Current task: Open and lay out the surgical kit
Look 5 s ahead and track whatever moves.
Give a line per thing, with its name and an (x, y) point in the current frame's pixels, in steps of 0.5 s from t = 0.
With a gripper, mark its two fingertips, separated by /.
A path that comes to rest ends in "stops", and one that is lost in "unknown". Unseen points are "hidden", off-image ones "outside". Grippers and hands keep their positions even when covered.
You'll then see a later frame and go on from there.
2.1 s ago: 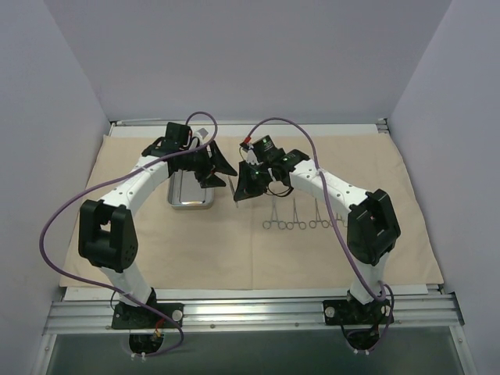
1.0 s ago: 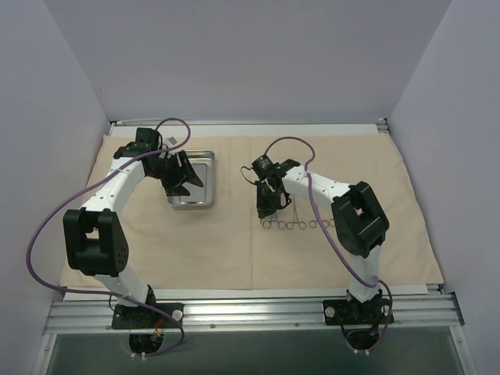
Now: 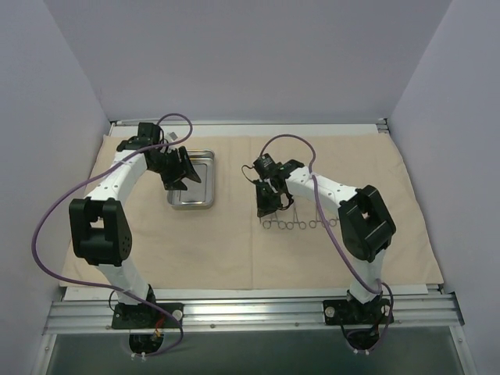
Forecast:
robot's left gripper: (188, 188)/(200, 180) (187, 189)/(199, 182) (186, 190)/(198, 182) (184, 187)/(197, 179) (178, 182)/(192, 177) (178, 181)/(193, 179) (180, 186)/(195, 184) (185, 186)/(187, 186) (172, 178)/(172, 178) (175, 182)/(175, 182) (178, 187)/(178, 187)
robot's right gripper: (259, 215)/(262, 215) (257, 218)/(260, 218) (256, 221)/(259, 221) (252, 214)/(261, 214) (281, 173)/(290, 174) (287, 174)/(297, 176) (289, 178)/(298, 180) (289, 180)/(298, 182) (285, 180)/(294, 183) stops

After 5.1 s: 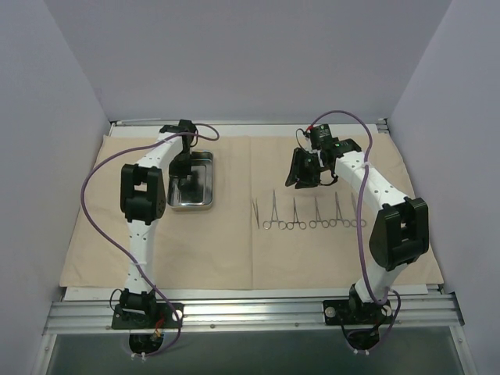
stainless steel tray: (191, 180) (198, 181) (200, 181) (200, 181) (205, 181) stops
slim steel scalpel handle: (180, 187) (187, 188) (189, 188) (189, 188) (193, 190) stops
robot's left gripper: (180, 187)/(180, 187) (189, 187)/(189, 187) (185, 186)/(185, 186) (185, 193)/(185, 193) (194, 195)/(194, 195) (198, 184)/(198, 184) (190, 179)/(190, 179) (187, 183)/(197, 180) (192, 189)/(201, 187) (191, 184)/(201, 182) (191, 184)/(200, 182)
robot's right gripper: (287, 184)/(296, 186) (287, 185)/(296, 187) (287, 186)/(296, 189) (287, 188)/(297, 191) (287, 187)/(296, 190) (285, 188)/(295, 190) (253, 174)/(265, 174) (241, 170)/(253, 170) (251, 178)/(264, 177) (265, 178)/(278, 178) (267, 177)/(279, 178)

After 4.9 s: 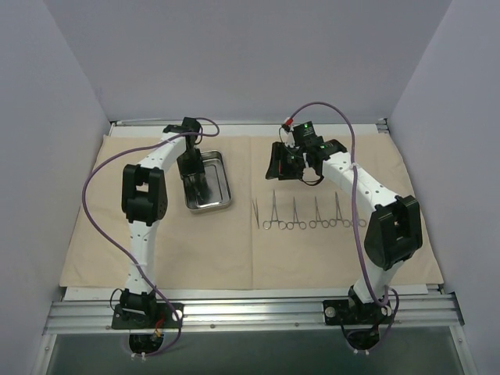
slim steel scalpel handle: (195, 191) (195, 191) (195, 191) (195, 191) (194, 191) (194, 188) (203, 191) (220, 198) (236, 206) (244, 212) (243, 212)
robot's left gripper: (191, 184)/(200, 182) (192, 185)/(200, 183) (193, 184)/(197, 183) (194, 183)/(194, 183) (194, 183)/(194, 183) (193, 180)/(193, 180) (203, 171)/(203, 171) (240, 181)/(240, 181) (246, 200)/(246, 200) (245, 206)/(245, 206) (244, 207)/(244, 207)
robot's right gripper: (267, 177)/(279, 178) (269, 176)/(281, 177) (271, 177)/(283, 179) (272, 177)/(284, 179) (272, 178)/(284, 179) (272, 178)/(284, 180) (272, 178)/(284, 180) (294, 172)/(306, 175) (304, 174)/(316, 178) stops

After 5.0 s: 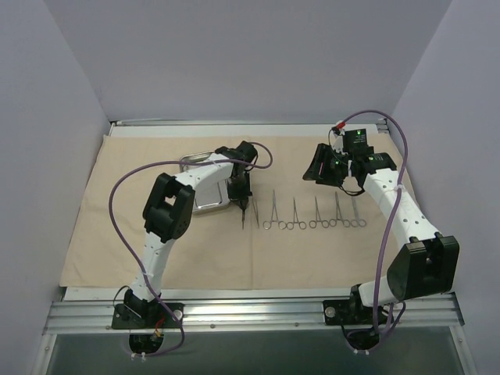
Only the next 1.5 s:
robot's left gripper: (244, 207)/(244, 207) (240, 207)/(247, 206) (236, 195)/(256, 192) (235, 183)/(257, 180)
robot's right gripper: (305, 177)/(317, 181) (304, 177)/(317, 181) (304, 177)/(317, 181) (297, 187)/(322, 195)

